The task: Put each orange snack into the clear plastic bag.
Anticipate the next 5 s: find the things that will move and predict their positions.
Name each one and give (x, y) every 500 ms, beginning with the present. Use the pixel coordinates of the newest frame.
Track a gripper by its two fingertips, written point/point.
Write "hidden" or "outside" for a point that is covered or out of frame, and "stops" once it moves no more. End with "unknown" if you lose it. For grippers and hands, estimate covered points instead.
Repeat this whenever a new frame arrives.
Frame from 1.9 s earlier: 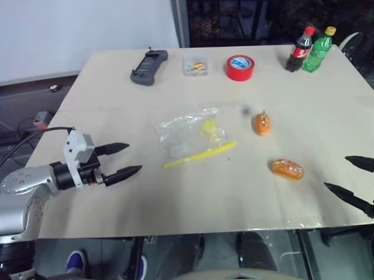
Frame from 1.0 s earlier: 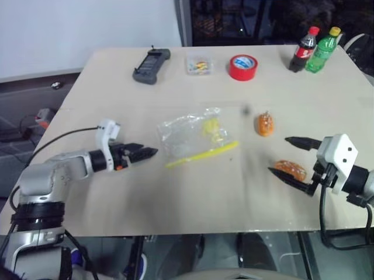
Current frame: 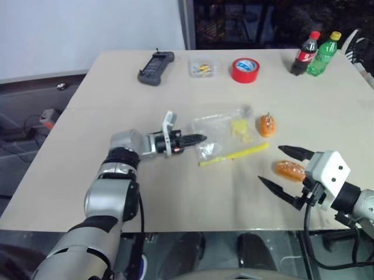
clear plastic bag with yellow zipper: (227, 135) (225, 131) (215, 121) (202, 113) (194, 110) (192, 113) (191, 113) (191, 109) (198, 105) (200, 106) (199, 109)
orange bread snack: (268, 125) (260, 123) (260, 123) hidden (255, 124) (252, 124) (251, 124) (251, 124) (251, 124) hidden hidden
orange bread snack: (292, 171) hidden (286, 167) (281, 165) (281, 165) (278, 165) stops
left gripper: (205, 137)/(207, 138) (207, 124)/(209, 125) (200, 119)/(202, 120) (181, 113)/(183, 114) (185, 125)/(196, 140) (194, 128)/(203, 143) (197, 120)/(206, 136) (193, 116)/(198, 124) (187, 111)/(189, 113) (186, 108)/(189, 111) (185, 111)/(187, 114)
right gripper: (278, 147)/(258, 176) (255, 132)/(240, 156) (237, 127)/(231, 143) (230, 103)/(230, 107) (220, 98)/(219, 101) (214, 100)/(213, 103) (211, 101)/(210, 103) (214, 102)/(213, 104) (229, 104)/(226, 108) (224, 110)/(222, 112) (221, 111)/(219, 113)

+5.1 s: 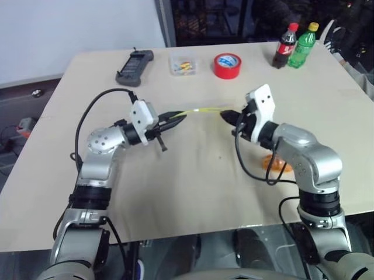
clear plastic bag with yellow zipper: (199, 110) (200, 111) (193, 120) (198, 119) (198, 106) (200, 108) (202, 110) (199, 116) (201, 120) stops
orange bread snack: hidden hidden (251, 121) (252, 120) (250, 120) (242, 120) (234, 120) (234, 122) (240, 127) (247, 121) (234, 127)
orange bread snack: (278, 163) (278, 163) hidden (289, 159) (284, 157) (284, 157) (284, 157) (286, 157) stops
left gripper: (184, 111)/(187, 115) (184, 113)/(187, 116) (185, 127)/(188, 131) (184, 125)/(186, 129) (181, 115)/(183, 118) (182, 115)/(184, 118) (183, 114)/(186, 118) (185, 128)/(188, 131) (188, 135)/(191, 138) (190, 134)/(192, 138) (190, 131)/(192, 135)
right gripper: (221, 111)/(220, 113) (228, 111)/(226, 113) (217, 120)/(214, 124) (223, 111)/(212, 134) (255, 116)/(241, 121) (247, 118)/(237, 123) (240, 120)/(233, 125) (242, 123)/(236, 128) (248, 128)/(243, 134) (255, 124)/(251, 128) (243, 127)/(240, 132)

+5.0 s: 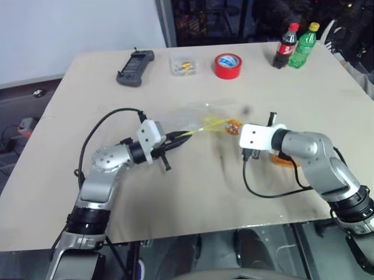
clear plastic bag with yellow zipper: (202, 119) (200, 124) (194, 128) (206, 125) (209, 126) (209, 126) (207, 125) (206, 126) (206, 125) (202, 124) (200, 121)
orange bread snack: (234, 127) (230, 125) (211, 120) (221, 128) (222, 127) (223, 127) (224, 126) (223, 127) (223, 127) (214, 122) (208, 117)
orange bread snack: (288, 158) (288, 158) (288, 158) hidden (288, 154) (273, 146) (237, 135) (238, 140) (240, 144) (229, 133) (223, 127)
left gripper: (190, 131)/(192, 135) (191, 140)/(193, 143) (195, 149)/(197, 153) (193, 139)/(196, 142) (195, 138)/(197, 141) (196, 140)/(198, 143) (193, 140)/(196, 143) (193, 136)/(196, 139) (195, 135)/(197, 138) (196, 137)/(198, 141) (196, 139)/(198, 142)
right gripper: (243, 127)/(240, 132) (236, 122)/(233, 130) (217, 123)/(212, 128) (259, 134)/(244, 149) (295, 149)/(284, 160) (286, 147)/(281, 153) (250, 136)/(244, 142) (251, 138)/(245, 146) (252, 143)/(246, 150) (239, 137)/(233, 142) (229, 135)/(224, 138)

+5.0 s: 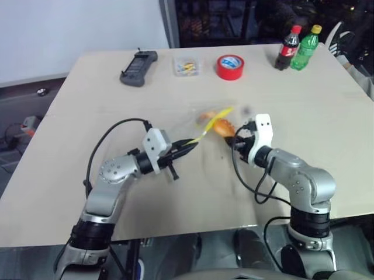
clear plastic bag with yellow zipper: (200, 121) (202, 126) (196, 130) (196, 133) (190, 138) (190, 137) (193, 136) (190, 139) (195, 131) (226, 96) (221, 123)
orange bread snack: (208, 117) (208, 121) (210, 127) (200, 130) (196, 136) (199, 141) (202, 139) (201, 140) (209, 130) (243, 97) (240, 125)
orange bread snack: (223, 127) (230, 123) (223, 138) (206, 136) (188, 138) (182, 138) (182, 137) (181, 139) (190, 131) (226, 102) (223, 120)
left gripper: (196, 139)/(198, 142) (197, 144)/(200, 148) (199, 144)/(202, 148) (197, 151)/(199, 155) (193, 156)/(195, 160) (187, 145)/(189, 148) (185, 143)/(188, 146) (181, 151)/(184, 155) (181, 138)/(184, 142) (195, 80)/(198, 84) (200, 124)/(202, 127)
right gripper: (229, 135)/(224, 138) (233, 132)/(228, 134) (235, 141)/(230, 146) (218, 136)/(213, 143) (203, 134)/(199, 145) (218, 133)/(209, 153) (230, 125)/(221, 146) (223, 121)/(224, 143) (227, 118)/(230, 124) (262, 78)/(261, 85) (262, 137)/(255, 150)

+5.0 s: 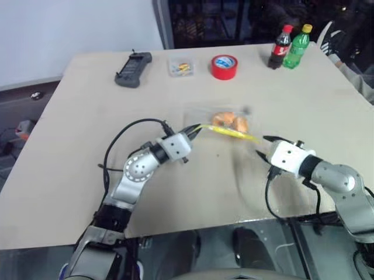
clear plastic bag with yellow zipper: (221, 123) (222, 124) (220, 123) (218, 123) (218, 120) (223, 107) (228, 94) (225, 95) (225, 95) (220, 93) (217, 92)
orange bread snack: (240, 125) (241, 124) (240, 124) (237, 124) (237, 122) (242, 112) (247, 103) (244, 100) (243, 98) (237, 97) (231, 97)
orange bread snack: (223, 120) (224, 118) (224, 119) (223, 119) (222, 118) (224, 111) (225, 104) (223, 100) (223, 98) (219, 97) (212, 95)
left gripper: (200, 124)/(202, 127) (204, 125)/(206, 128) (202, 126)/(205, 129) (201, 125)/(203, 127) (200, 122)/(203, 126) (198, 114)/(205, 126) (197, 107)/(208, 125) (185, 118)/(200, 140) (172, 102)/(193, 115) (164, 102)/(188, 111) (153, 102)/(179, 109)
right gripper: (262, 137)/(255, 150) (209, 121)/(205, 136) (210, 118)/(206, 133) (209, 122)/(208, 129) (218, 122)/(216, 127) (258, 111)/(248, 126) (298, 100)/(281, 124) (300, 120)/(280, 145) (269, 110)/(248, 124) (251, 92)/(236, 104) (244, 97)/(237, 103)

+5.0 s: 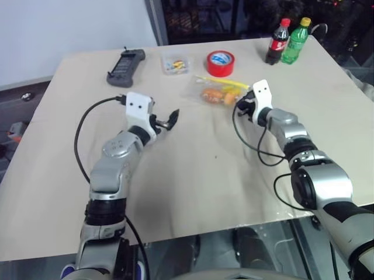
clear plastic bag with yellow zipper: (217, 92) (220, 97) (219, 98) (215, 97) (216, 97) (222, 137) (224, 146) (226, 148) (225, 142) (220, 119) (219, 125)
orange bread snack: (231, 97) (227, 107) (225, 108) (222, 108) (221, 108) (227, 154) (233, 165) (237, 165) (239, 157) (245, 125) (240, 126)
orange bread snack: (212, 95) (210, 98) (209, 98) (209, 97) (208, 97) (209, 140) (212, 150) (214, 150) (216, 147) (221, 131) (217, 118)
left gripper: (153, 102)/(179, 109) (149, 100)/(175, 107) (157, 102)/(178, 111) (148, 107)/(171, 114) (146, 107)/(169, 114) (147, 108)/(169, 115) (164, 118)/(183, 130) (183, 129)/(199, 146) (178, 124)/(195, 139) (168, 115)/(188, 123) (164, 120)/(183, 126)
right gripper: (244, 97)/(237, 103) (235, 129)/(233, 131) (240, 120)/(231, 125) (227, 106)/(220, 112) (223, 107)/(219, 110) (230, 152)/(228, 155) (252, 158)/(247, 161) (268, 151)/(261, 154) (258, 142)/(255, 144) (256, 99)/(253, 103) (250, 144)/(248, 148)

